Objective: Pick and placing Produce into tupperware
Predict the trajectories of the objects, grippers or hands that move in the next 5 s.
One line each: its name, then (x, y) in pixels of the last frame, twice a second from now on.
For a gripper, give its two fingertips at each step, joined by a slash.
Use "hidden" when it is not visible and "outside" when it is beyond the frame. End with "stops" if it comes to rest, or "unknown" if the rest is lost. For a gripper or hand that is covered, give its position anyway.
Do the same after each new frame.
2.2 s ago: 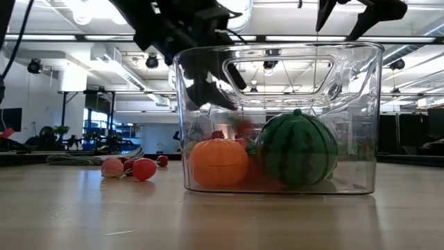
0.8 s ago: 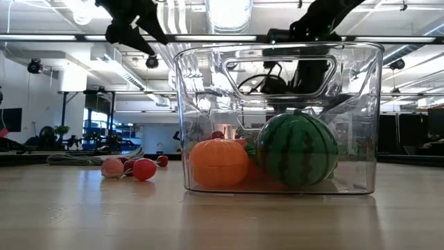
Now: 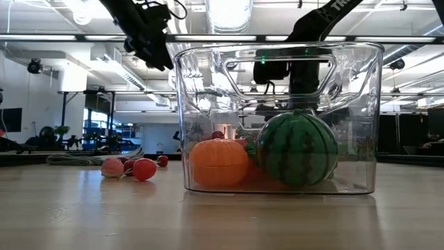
peach-colored round toy: hidden hidden hidden (269, 117) (275, 102) (284, 76) hidden hidden hidden hidden hidden
robot's left gripper: (164, 69)/(172, 68) (163, 70)/(170, 70) (163, 70)/(169, 71) (162, 71)/(169, 72) (162, 71)/(169, 73) (163, 71)/(169, 72) (162, 79)/(169, 79) (161, 91)/(168, 92) stops
robot's right gripper: (280, 151)/(315, 156) (281, 151)/(312, 155) (283, 154)/(311, 158) (271, 137)/(296, 142) (241, 57)/(261, 73) (272, 70)/(299, 84) (276, 88)/(313, 94) (284, 127)/(315, 129) (295, 147)/(326, 149) (296, 158)/(320, 160) (295, 158)/(315, 160)

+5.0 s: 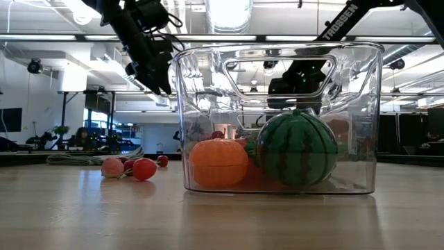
dark red toy cherry: hidden hidden hidden (273, 79) (274, 105) hidden hidden hidden hidden hidden hidden
robot's left gripper: (159, 93)/(169, 93) (158, 93)/(168, 93) (158, 93)/(168, 93) (159, 93)/(168, 93) (161, 93)/(169, 93) (160, 95)/(168, 95) (161, 135)/(165, 129) (160, 144)/(158, 142) (159, 149)/(166, 147) (152, 157)/(167, 155) (154, 159)/(170, 155)
robot's right gripper: (295, 158)/(315, 160) (303, 162)/(321, 162) (302, 158)/(314, 159) (270, 96)/(281, 102) (267, 74)/(283, 89) (253, 64)/(275, 76) (270, 45)/(290, 55) (284, 62)/(301, 66) (292, 70)/(308, 71) (295, 73)/(310, 73) (295, 72)/(311, 73)

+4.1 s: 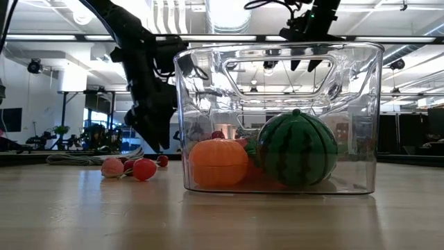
dark red toy cherry: (162, 161) (162, 161) (162, 161) (162, 161) (167, 158) hidden (221, 90) (234, 65) hidden hidden hidden
robot's left gripper: (158, 150)/(166, 148) (153, 157)/(169, 154) (156, 162)/(172, 158) (158, 164)/(169, 162) (161, 162)/(167, 162) (195, 118)/(198, 116) (221, 93)/(220, 89) (236, 71)/(234, 68) (243, 86)/(251, 74) (190, 60)/(199, 46) (174, 67)/(184, 57)
robot's right gripper: (293, 71)/(308, 72) (296, 73)/(311, 73) (295, 72)/(311, 73) (294, 72)/(310, 74) (294, 72)/(310, 74) (293, 72)/(309, 75) (296, 75)/(312, 79) (294, 74)/(311, 78) (311, 79)/(331, 81) (279, 111)/(297, 114) (271, 144)/(288, 145)

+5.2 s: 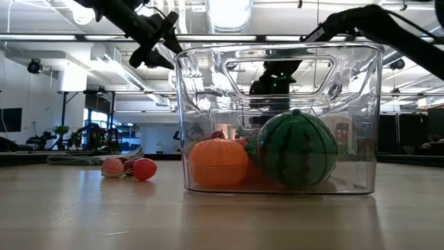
robot's left gripper: (174, 66)/(185, 57) (181, 76)/(191, 67) (184, 77)/(194, 67) (184, 76)/(193, 66) (184, 75)/(193, 66) (184, 75)/(193, 66) (181, 84)/(190, 74) (164, 75)/(173, 61) (147, 70)/(157, 54) (158, 89)/(169, 75) (172, 92)/(180, 81)
robot's right gripper: (270, 149)/(287, 149) (274, 153)/(290, 153) (273, 153)/(288, 153) (276, 158)/(288, 158) (276, 158)/(286, 158) (271, 145)/(281, 146) (279, 68)/(286, 72) (305, 55)/(314, 64) (378, 62)/(392, 63) (442, 110)/outside outside

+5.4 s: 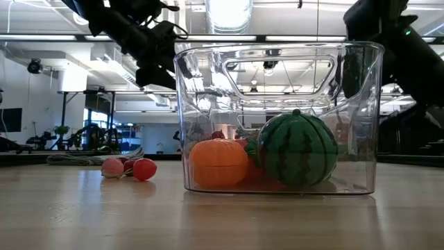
robot's left gripper: (181, 88)/(187, 78) (182, 86)/(187, 77) (182, 85)/(187, 77) (191, 82)/(197, 72) (193, 73)/(199, 63) (195, 69)/(203, 58) (195, 69)/(203, 58) (195, 69)/(203, 57) (195, 68)/(202, 56) stops
robot's right gripper: outside outside (406, 160)/(438, 152) (406, 101)/(406, 102) outside outside outside outside outside outside (443, 154)/(443, 147)

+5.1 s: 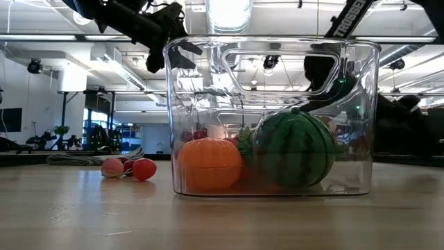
robot's right gripper: (434, 158)/(440, 149) (407, 134)/(435, 124) outside outside outside outside outside outside outside stops

